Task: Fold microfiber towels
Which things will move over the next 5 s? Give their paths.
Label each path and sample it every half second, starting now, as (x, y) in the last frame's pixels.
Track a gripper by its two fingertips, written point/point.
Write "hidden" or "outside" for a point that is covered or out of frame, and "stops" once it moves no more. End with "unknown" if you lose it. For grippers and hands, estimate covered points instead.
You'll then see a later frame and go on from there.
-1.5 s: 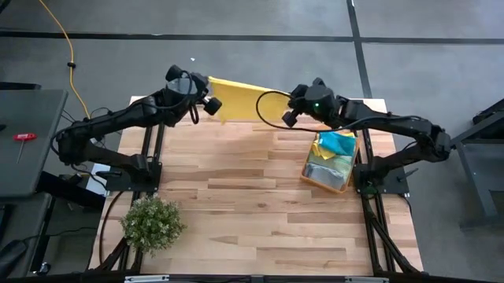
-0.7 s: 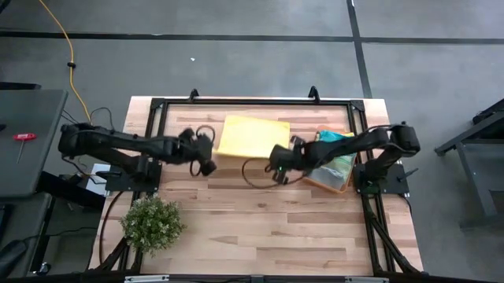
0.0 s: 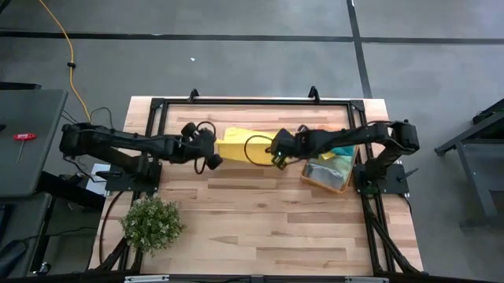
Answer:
robot's left gripper: (214, 141)/(214, 141) (222, 133)/(222, 133) (217, 133)/(217, 133) (214, 144)/(214, 144) (207, 167)/(207, 167) (208, 154)/(208, 154) (229, 177)/(229, 180) (234, 178)/(229, 185) (242, 174)/(236, 180) (245, 184)/(241, 188) (240, 185)/(240, 185)
robot's right gripper: (285, 146)/(285, 146) (289, 142)/(289, 142) (285, 140)/(285, 140) (284, 152)/(284, 152) (283, 158)/(283, 158) stops

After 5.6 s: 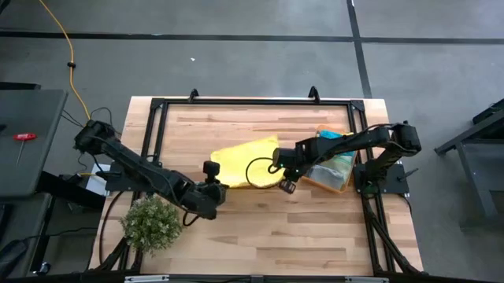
robot's left gripper: (228, 186)/(228, 186) (218, 175)/(218, 175) (211, 161)/(211, 161) (211, 157)/(211, 157) (210, 154)/(211, 156) (210, 150)/(213, 157) (217, 149)/(221, 154) (215, 148)/(219, 153) (214, 147)/(218, 152) (215, 148)/(217, 150) (216, 153)/(216, 153)
robot's right gripper: (287, 176)/(287, 176) (283, 166)/(283, 166) (278, 157)/(278, 157) (277, 155)/(277, 155) (277, 151)/(277, 151) (268, 148)/(274, 140) stops

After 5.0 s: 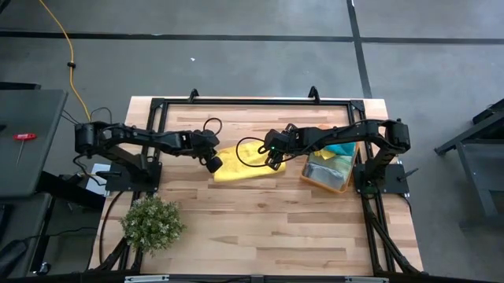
yellow microfiber towel: (247, 161) (244, 162) (241, 164) (238, 165) (236, 167) (236, 167) (236, 171) (235, 175) (233, 176) (231, 173) (233, 168)
robot's left gripper: (216, 153)/(216, 153) (215, 161)/(215, 161) (209, 165)/(209, 165) (205, 171)/(205, 171) (202, 169)/(202, 170) (203, 161)/(206, 165) (214, 188)/(216, 193) (218, 208)/(219, 212) (217, 208)/(217, 213) (210, 197)/(210, 198) (203, 183)/(203, 183)
robot's right gripper: (271, 151)/(277, 142) (271, 149)/(278, 140) (272, 149)/(278, 140) (273, 147)/(280, 138) (274, 147)/(280, 138) (275, 146)/(281, 137) (275, 151)/(280, 141) (275, 151)/(280, 141) (273, 152)/(278, 142) (267, 166)/(264, 156) (272, 182)/(268, 172)

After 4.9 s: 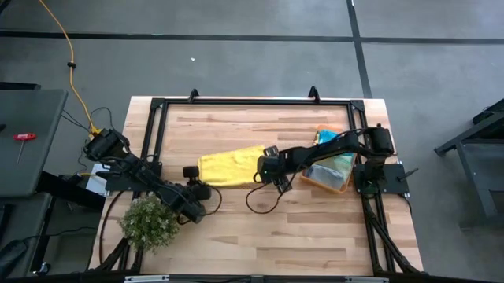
yellow microfiber towel: (233, 167) (235, 173) (235, 173) (235, 173) (237, 179) (238, 192) (237, 181) (236, 179) (237, 178) (239, 173) (239, 172)
robot's left gripper: (203, 184)/(203, 184) (203, 183)/(203, 183) (203, 184)/(203, 184) (203, 185)/(203, 185) (204, 191)/(204, 191) (204, 206)/(204, 206) (203, 184)/(203, 184) (202, 178)/(202, 178) (204, 167)/(205, 168) (205, 160)/(207, 166) (209, 159)/(210, 168)
robot's right gripper: (272, 176)/(268, 166) (272, 192)/(268, 181) (266, 200)/(264, 188) (268, 196)/(268, 189) (271, 194)/(271, 193) (274, 204)/(274, 204) (272, 183)/(272, 183) (271, 180)/(271, 180) (270, 179)/(270, 179) (269, 177)/(271, 171) (272, 180)/(274, 169)

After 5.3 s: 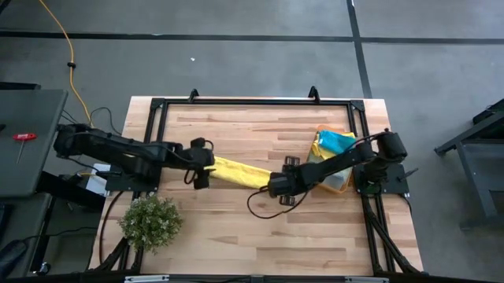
robot's left gripper: (215, 162)/(216, 171) (222, 153)/(225, 161) (230, 158)/(231, 167) (231, 152)/(233, 161) (229, 153)/(232, 162) (228, 154)/(231, 163) (220, 166)/(221, 175) (208, 167)/(208, 167) (201, 168)/(201, 168) (197, 173)/(197, 173) (198, 164)/(198, 164)
robot's right gripper: (281, 184)/(283, 173) (268, 197)/(271, 187) (265, 210)/(264, 199) (266, 210)/(265, 199) (267, 195)/(268, 190) (268, 175)/(268, 174) (278, 157)/(279, 157) (275, 163)/(276, 162) (268, 165)/(277, 160) (262, 166)/(271, 162) (274, 160)/(274, 160)

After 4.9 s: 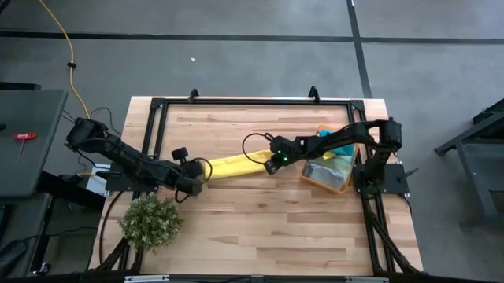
yellow microfiber towel: (238, 164) (254, 159) (254, 159) (251, 160) (245, 160) (238, 162) (234, 164) (234, 166) (235, 167) stops
robot's left gripper: (197, 167)/(197, 167) (208, 169)/(208, 169) (211, 170)/(211, 170) (218, 170)/(218, 170) (220, 170)/(220, 170) (221, 170)/(221, 170) (222, 170)/(222, 170) (222, 170)/(222, 170) (221, 170)/(221, 170) (218, 167)/(218, 167) (230, 164)/(230, 164)
robot's right gripper: (271, 162)/(272, 161) (285, 152)/(285, 152) (282, 151)/(282, 151) (274, 156)/(274, 156) (262, 157)/(262, 157) (247, 162)/(247, 162) (235, 166)/(235, 166) (231, 166)/(233, 164) (227, 169)/(231, 162) (247, 169)/(252, 159) (245, 164)/(250, 154)

